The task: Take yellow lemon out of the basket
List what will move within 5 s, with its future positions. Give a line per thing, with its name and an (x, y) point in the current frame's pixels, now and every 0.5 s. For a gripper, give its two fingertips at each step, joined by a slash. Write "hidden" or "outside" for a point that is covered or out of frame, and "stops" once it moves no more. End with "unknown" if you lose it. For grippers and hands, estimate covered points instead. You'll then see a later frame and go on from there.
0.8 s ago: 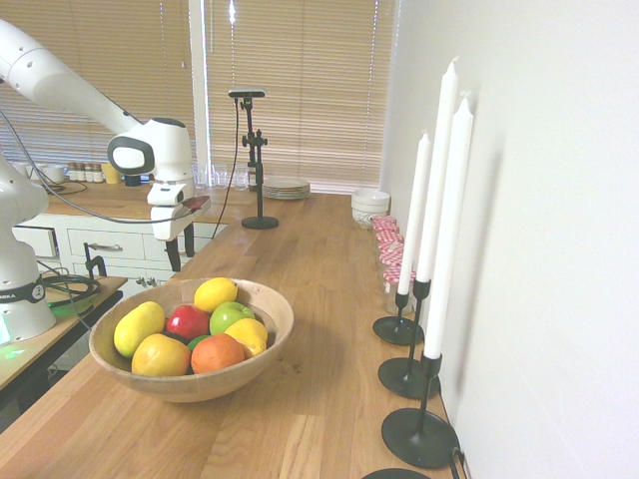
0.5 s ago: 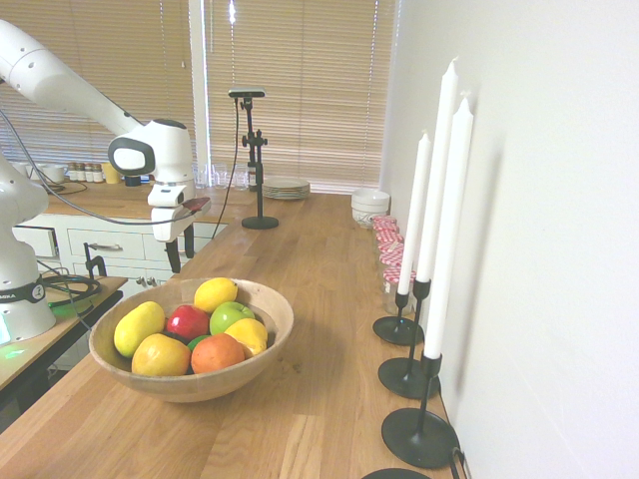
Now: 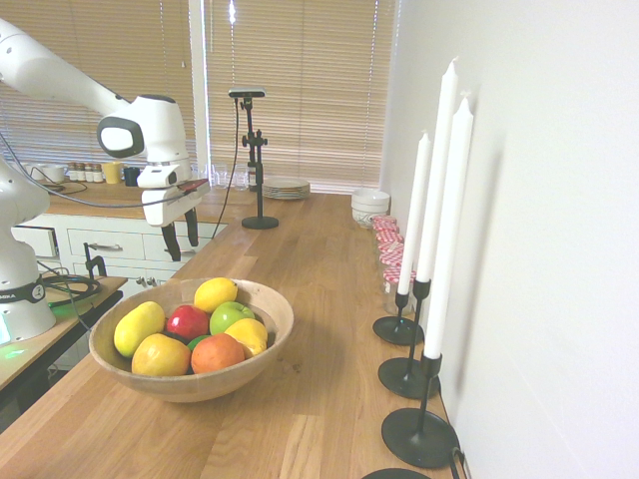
yellow lemon: (216, 295) (216, 295) (216, 295) (219, 299) (225, 303) (226, 306) (226, 310) (225, 314) (233, 283) (244, 243) (252, 236)
robot gripper: (177, 260)/(194, 245) (161, 257)/(183, 242) (160, 282)/(185, 263) (179, 305)/(202, 283) (199, 317)/(218, 292) (206, 323)/(223, 298) (209, 330)/(224, 304) (212, 336)/(225, 309) (224, 301)/(234, 279) (237, 256)/(244, 239) (246, 247)/(251, 233)

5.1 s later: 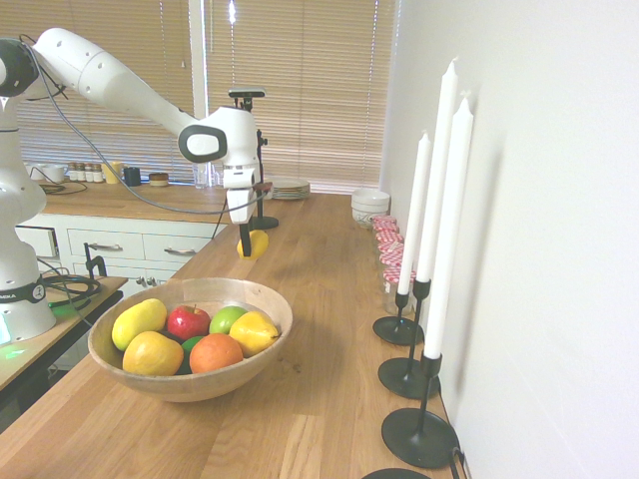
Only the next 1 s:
yellow lemon: (253, 244) (254, 265) (255, 273)
robot gripper: (247, 256)/(251, 242) (247, 277)/(252, 261) (248, 288)/(253, 267)

